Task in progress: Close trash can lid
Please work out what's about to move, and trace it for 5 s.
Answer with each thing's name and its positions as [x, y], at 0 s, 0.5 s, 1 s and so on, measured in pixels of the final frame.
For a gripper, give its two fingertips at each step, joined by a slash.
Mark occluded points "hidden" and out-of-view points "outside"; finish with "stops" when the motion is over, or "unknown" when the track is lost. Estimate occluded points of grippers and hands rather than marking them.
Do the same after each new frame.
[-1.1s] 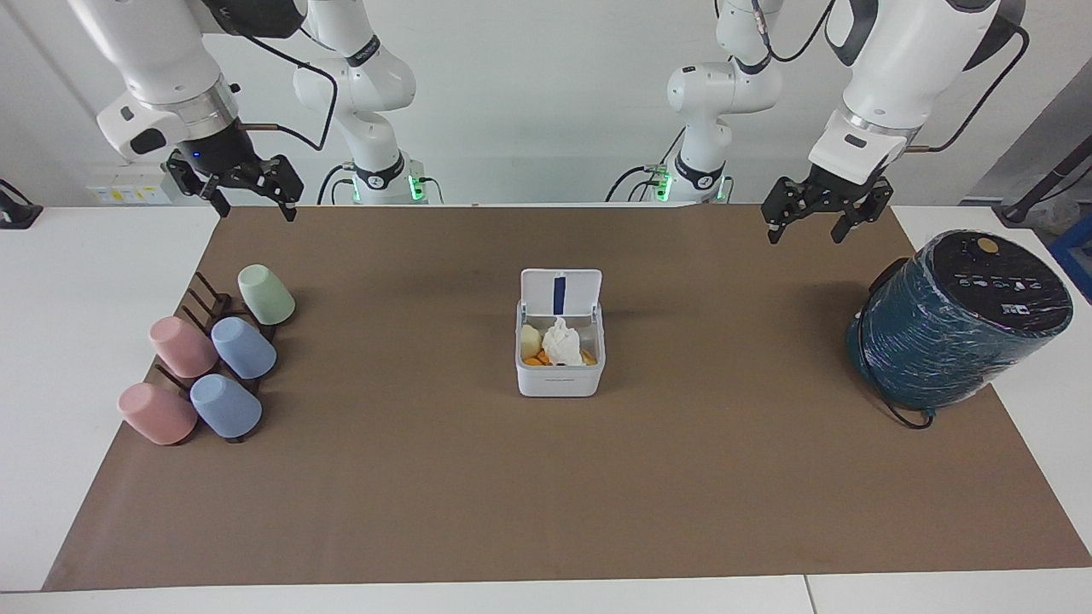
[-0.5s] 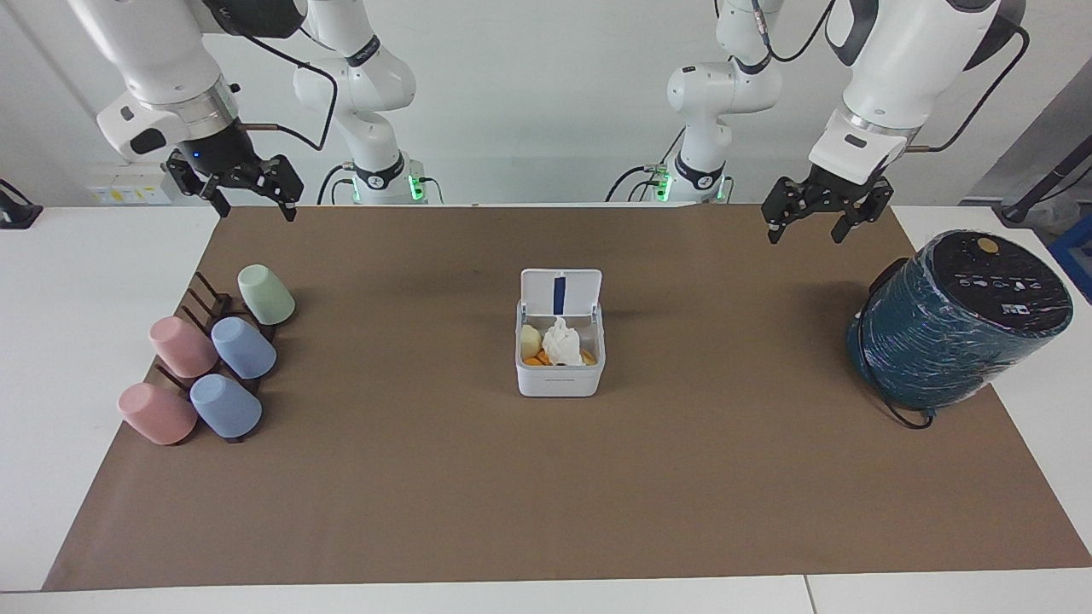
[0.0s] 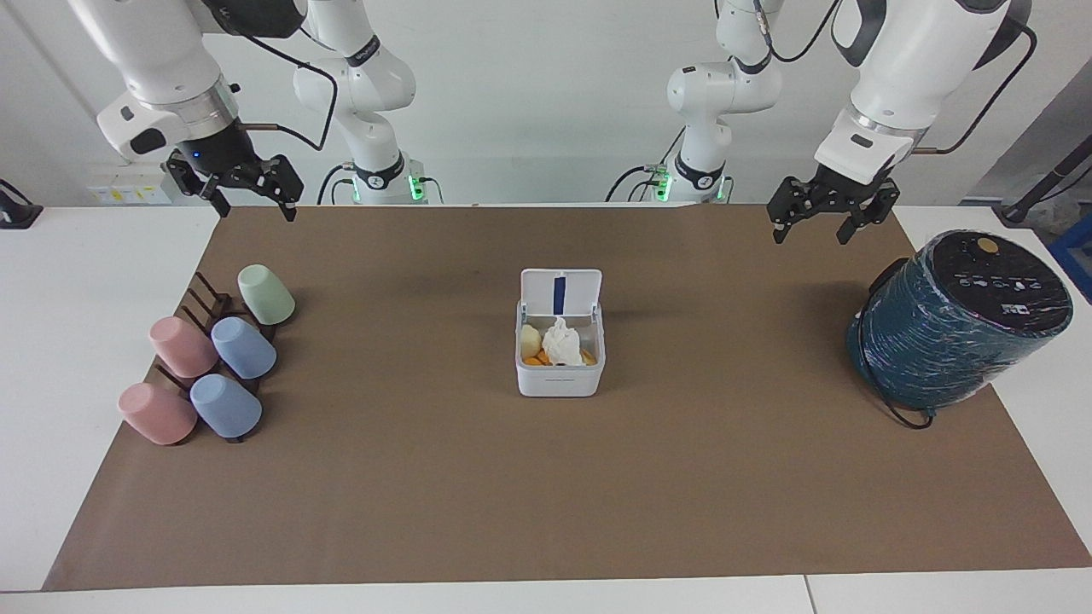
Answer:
white trash can lid: [560, 292] [560, 292] [560, 292] [560, 292] [560, 292] [560, 292] [560, 292] [560, 294] [560, 303] [560, 310] [560, 317]
robot's left gripper: [782, 238]/[842, 238] [778, 239]/[837, 238] [676, 247]/[730, 243] [639, 242]/[669, 237] [608, 230]/[609, 230] [573, 236]/[574, 236] [565, 263]/[565, 263] [564, 275]/[564, 275] [563, 300]/[563, 299] [574, 322]/[574, 322] [571, 341]/[571, 341]

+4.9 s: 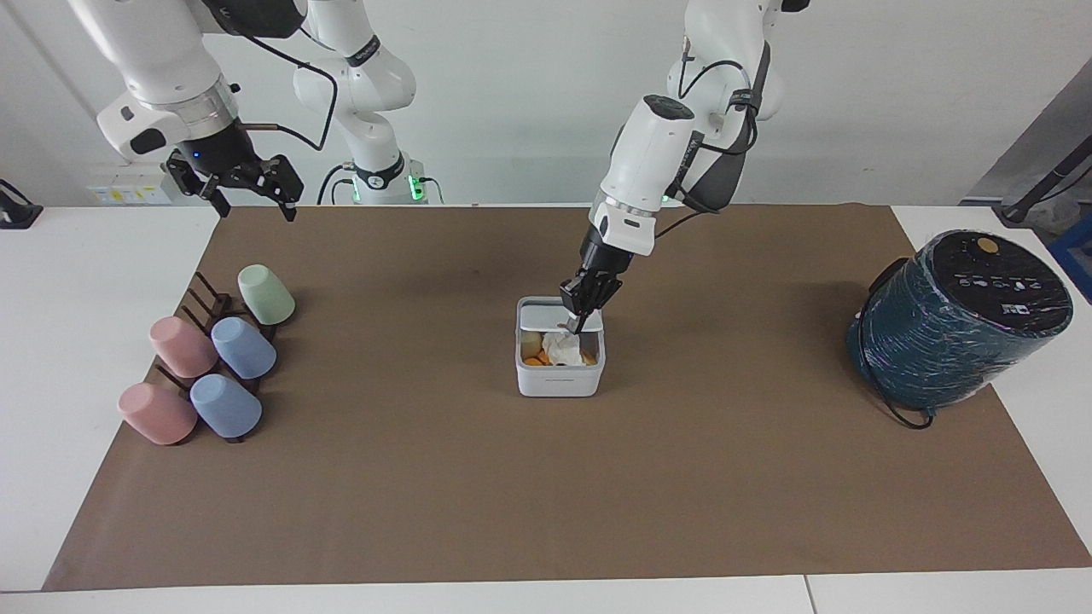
robot's left gripper: [572, 338]/[572, 338] [565, 360]/[565, 360] [562, 371]/[563, 371] [562, 371]/[563, 371] [562, 366]/[563, 366] [578, 345]/[578, 344] [679, 298]/[679, 297] [780, 243]/[780, 243] [806, 226]/[806, 225] [799, 222]/[813, 221] [779, 216]/[838, 215]

